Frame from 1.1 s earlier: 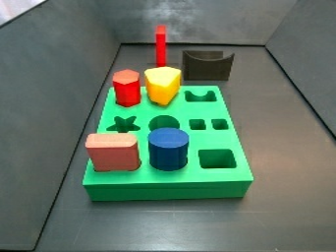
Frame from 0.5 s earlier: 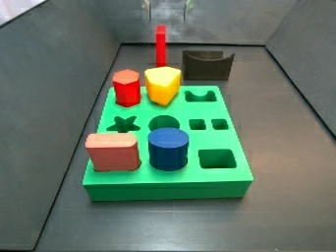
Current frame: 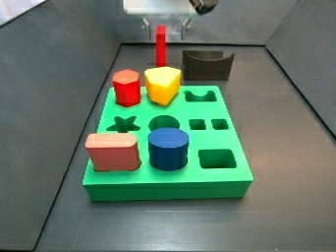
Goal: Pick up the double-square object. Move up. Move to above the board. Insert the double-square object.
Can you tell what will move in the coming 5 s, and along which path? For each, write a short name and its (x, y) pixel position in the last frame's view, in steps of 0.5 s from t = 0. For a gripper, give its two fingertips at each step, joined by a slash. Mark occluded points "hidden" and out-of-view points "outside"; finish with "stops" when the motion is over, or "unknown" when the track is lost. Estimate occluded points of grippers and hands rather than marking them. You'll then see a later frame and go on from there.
red double-square object: (161, 47) (167, 48) (167, 47) (166, 41) (164, 25) (159, 7) hidden hidden hidden (162, 0) (172, 0)
gripper: (182, 41)/(153, 41) (175, 44)/(162, 44) (174, 41)/(161, 42) (175, 37)/(162, 37) (173, 20)/(159, 20) outside outside outside outside outside outside

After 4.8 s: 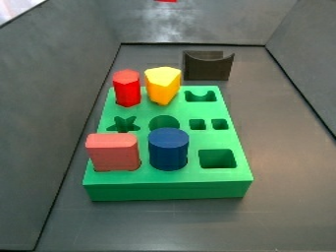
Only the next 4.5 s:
red double-square object: (166, 0) (181, 0) (204, 7) (220, 23) (224, 41) (220, 61) (221, 73) (219, 87) (213, 100) (207, 104)
green shape board: (167, 140) (167, 140) (167, 140) (167, 140) (167, 140) (167, 140) (167, 140) (167, 140) (164, 140) (160, 139)
gripper: outside outside outside (247, 1)/outside (236, 40)/(214, 30) (226, 60)/(213, 48) (226, 75)/(220, 62) (218, 99)/(214, 85) (217, 101)/(213, 87) (198, 117)/(195, 102)

